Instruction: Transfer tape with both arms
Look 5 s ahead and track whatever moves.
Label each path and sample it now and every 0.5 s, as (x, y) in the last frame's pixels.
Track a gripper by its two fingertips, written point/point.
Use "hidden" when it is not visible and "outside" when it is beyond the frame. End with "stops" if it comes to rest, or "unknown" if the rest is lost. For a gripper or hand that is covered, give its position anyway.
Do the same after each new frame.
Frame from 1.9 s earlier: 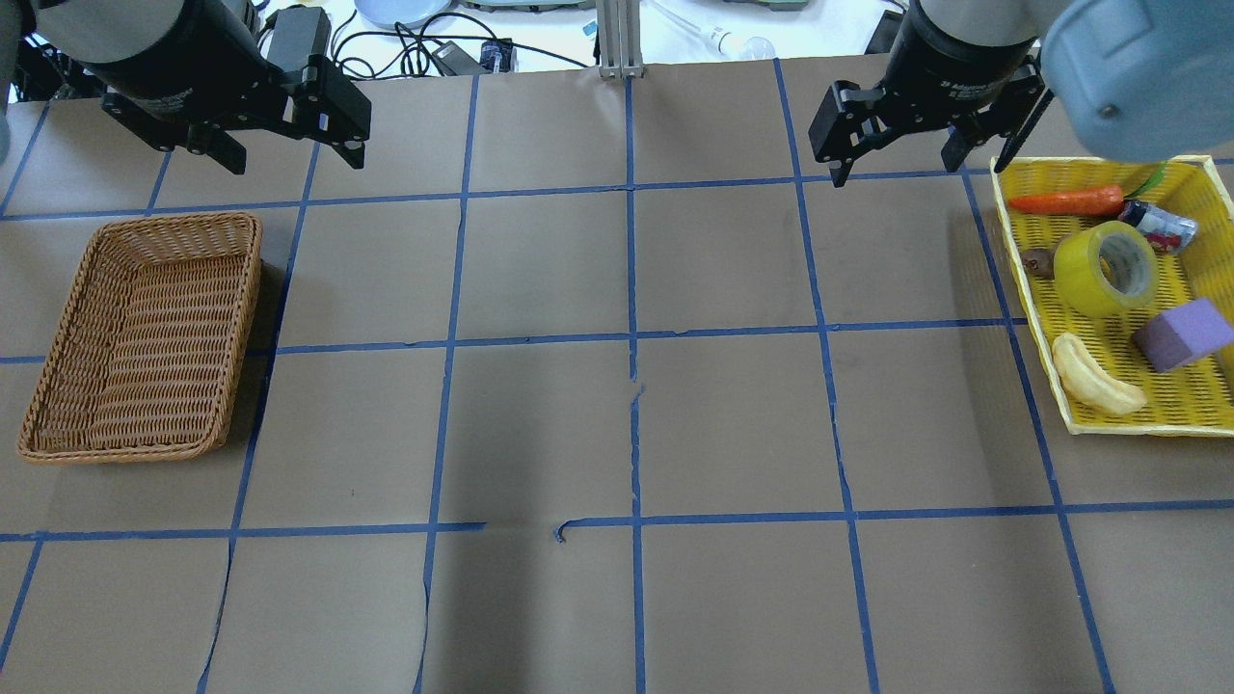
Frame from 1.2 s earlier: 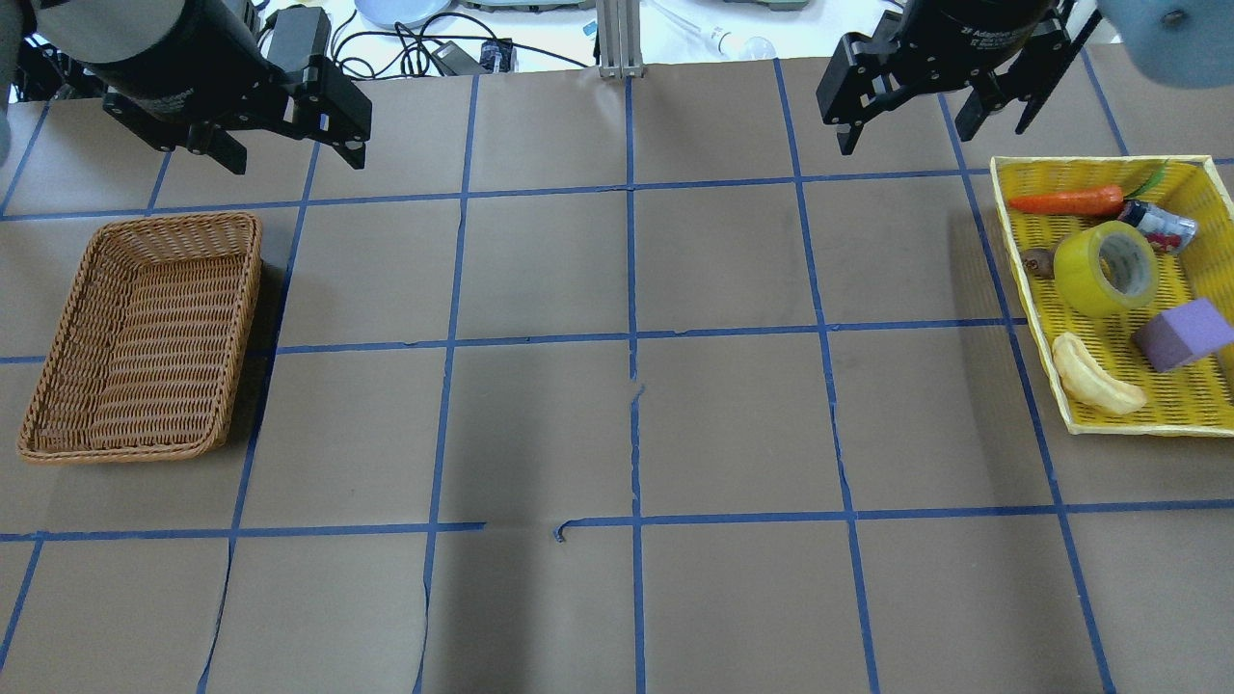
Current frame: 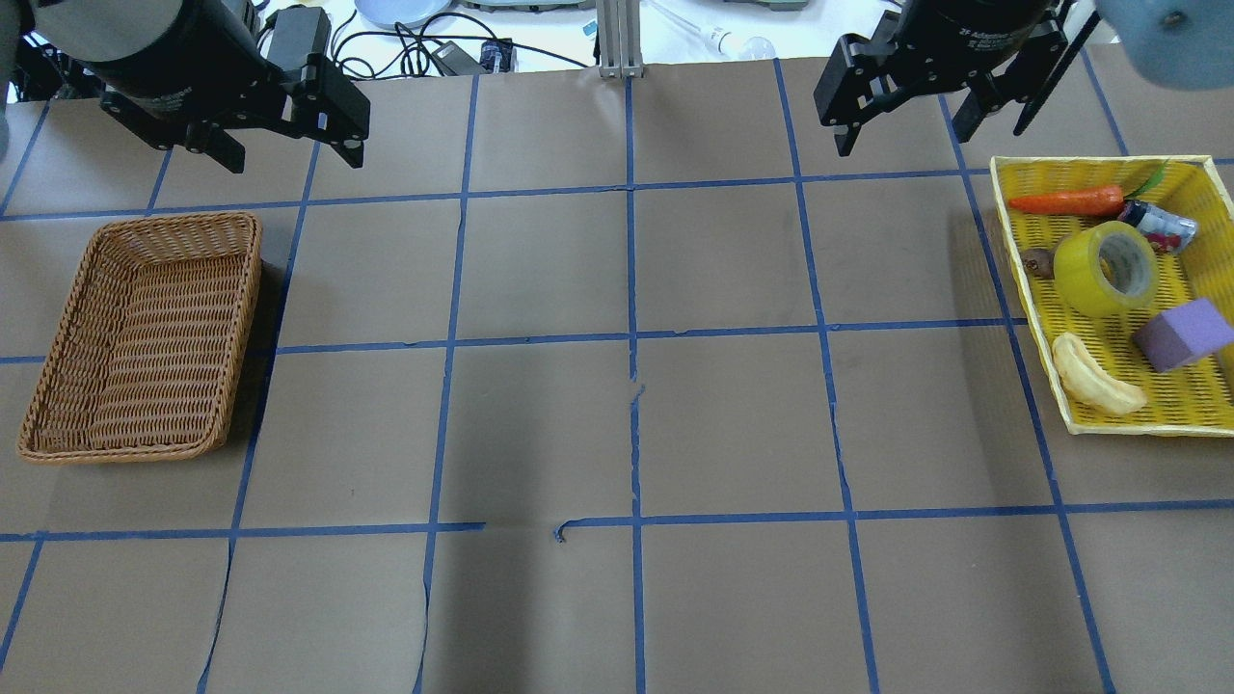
robot's right gripper: (845, 146)/(954, 134) (844, 147)/(954, 135) (846, 147)/(955, 135) (842, 152)/(950, 140) (849, 158)/(957, 147) (912, 148)/(1019, 138) (1022, 147)/(1118, 138) (1044, 177)/(1118, 173) (1047, 214)/(1112, 211) (1049, 219)/(1111, 211) (1058, 239)/(1116, 229)

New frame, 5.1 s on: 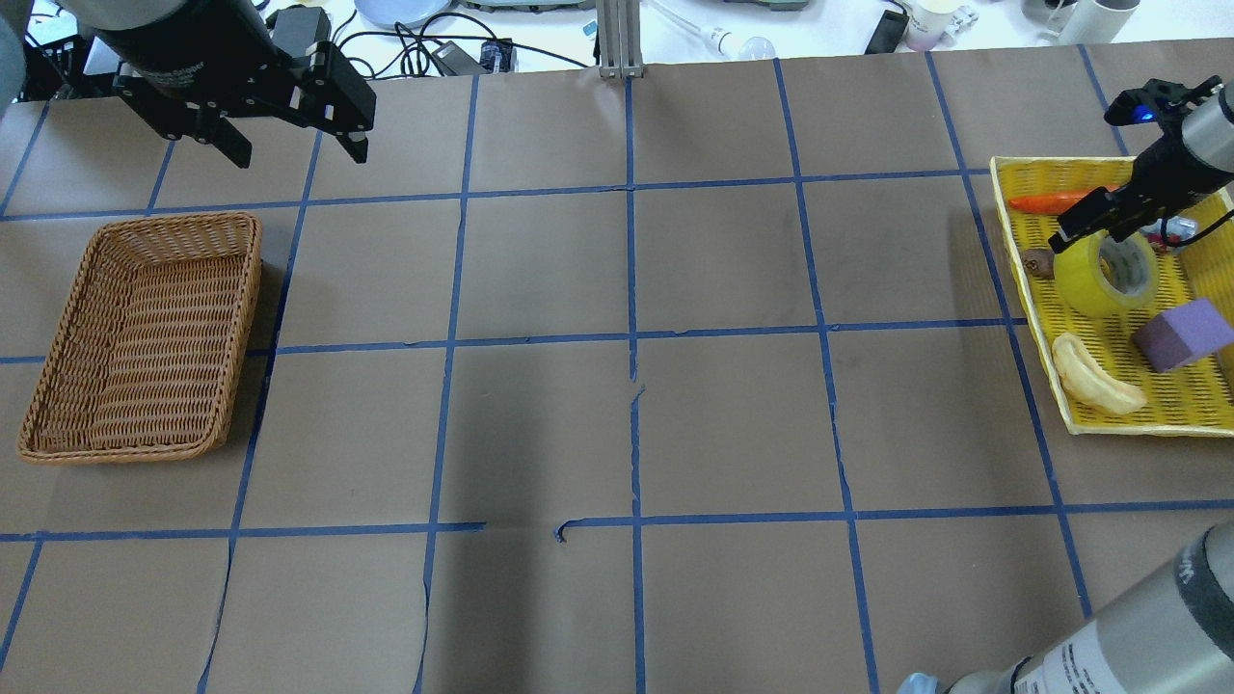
yellow tape roll: (1105, 268) (1105, 268) (1106, 267) (1123, 248) (1126, 225) (1066, 194) (920, 222) (773, 251) (671, 289) (637, 289) (631, 272)
robot's right gripper: (1058, 245)/(1115, 235) (1062, 263)/(1116, 254) (1067, 272)/(1097, 264) (1089, 260)/(1102, 257) (1094, 241)/(1108, 236) (1016, 207)/(1032, 200) (860, 212)/(878, 207) (715, 241)/(732, 240) (617, 284)/(634, 286) (591, 289)/(607, 292) (595, 259)/(611, 261)

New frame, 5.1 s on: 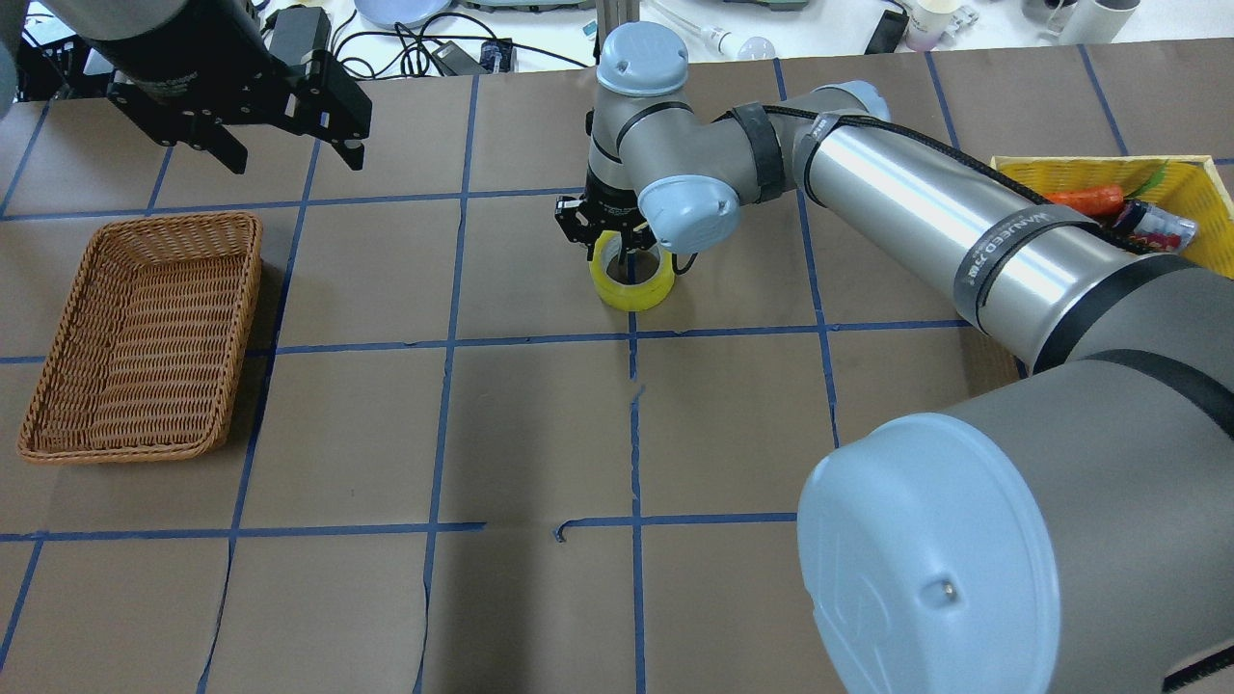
yellow tape roll: (632, 268) (624, 265) (623, 264) (623, 264) (623, 264) (623, 264) (623, 262) (616, 247) (485, 211) (305, 211) (175, 260)
robot's left gripper: (249, 164)/(356, 160) (247, 161)/(354, 157) (271, 169)/(373, 164) (386, 174)/(470, 173) (511, 216)/(581, 212) (548, 250)/(610, 244) (570, 267)/(613, 261) (578, 252)/(593, 251) (454, 202)/(470, 200) (268, 206)/(284, 206) (112, 267)/(126, 269)
robot's right gripper: (595, 253)/(619, 256) (583, 205)/(653, 212) (675, 150)/(763, 154) (781, 162)/(888, 152) (798, 184)/(904, 168) (799, 168)/(904, 154) (799, 167)/(903, 153) (798, 171)/(902, 156) (798, 175)/(902, 161) stops

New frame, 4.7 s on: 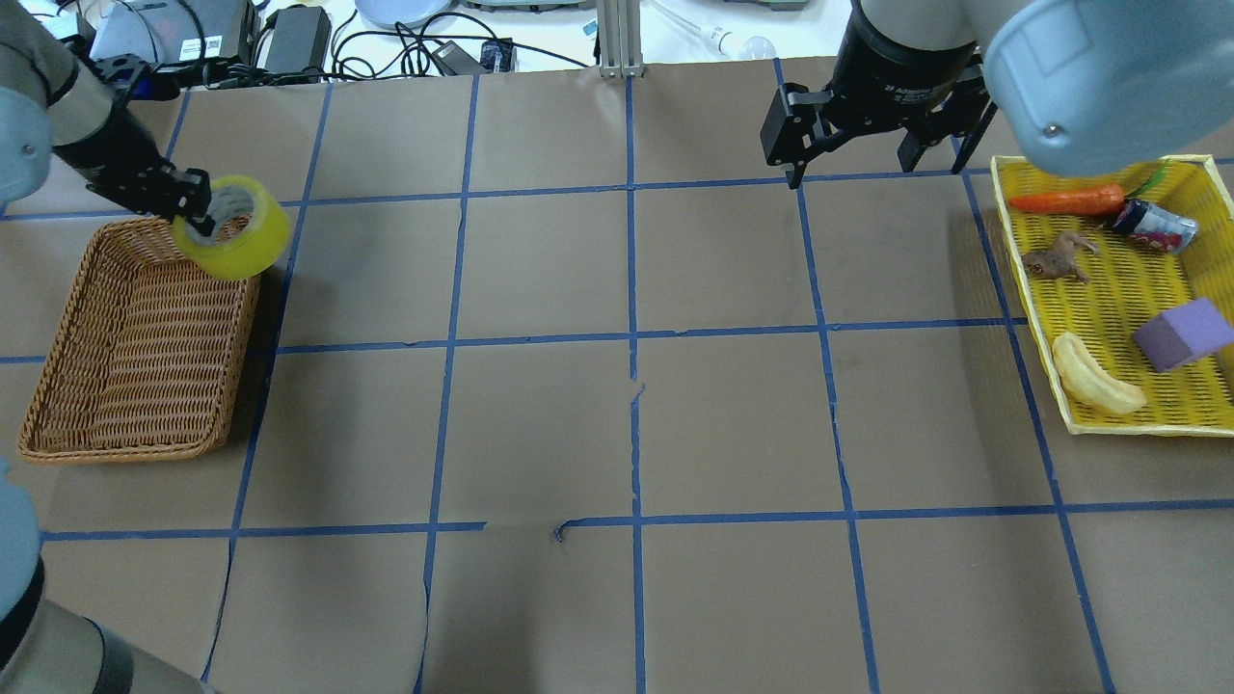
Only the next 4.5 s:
yellow tape roll: (231, 227) (139, 282) (151, 302) (170, 315) stops
robot's left gripper: (194, 229)/(210, 230) (98, 277)/(111, 280) (123, 300)/(136, 302) (131, 300)/(154, 305) (105, 242)/(162, 256) (204, 196)/(281, 206) (264, 190)/(360, 195) (244, 194)/(349, 200) (257, 175)/(359, 182) (260, 182)/(362, 189)

